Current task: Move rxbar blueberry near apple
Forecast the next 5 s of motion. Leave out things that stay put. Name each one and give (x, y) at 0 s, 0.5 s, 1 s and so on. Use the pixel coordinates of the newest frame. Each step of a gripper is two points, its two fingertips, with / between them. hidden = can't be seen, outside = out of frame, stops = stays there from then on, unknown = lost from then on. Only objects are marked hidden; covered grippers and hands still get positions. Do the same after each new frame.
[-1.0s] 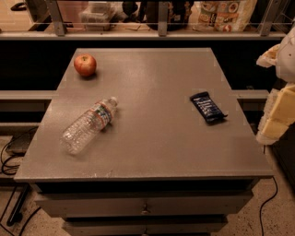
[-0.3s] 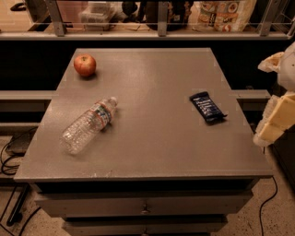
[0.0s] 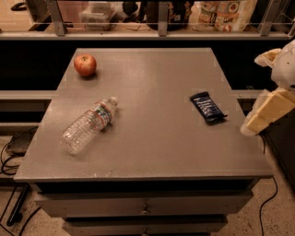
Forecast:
robot gripper with yellow fingers: (245, 132)/(256, 60) (243, 129)/(255, 57) (233, 124)/(249, 58) (219, 118)/(239, 61) (206, 112)/(229, 64) (196, 114)/(221, 72) (192, 119)/(220, 82) (193, 123)/(218, 91) (195, 120)/(214, 96) (197, 117)/(208, 100) (200, 114)/(202, 105)

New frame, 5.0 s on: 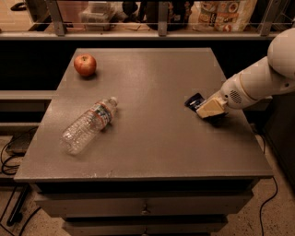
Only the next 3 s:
dark blue rxbar blueberry: (206, 109) (199, 83) (190, 73) (173, 71) (143, 68) (124, 68) (111, 69)
robot gripper with yellow fingers: (200, 114)/(202, 105) (192, 89)/(196, 78) (184, 79)/(188, 67) (168, 76)/(173, 64) (139, 74)/(143, 62) (120, 74)/(124, 63) (107, 74)/(111, 64)

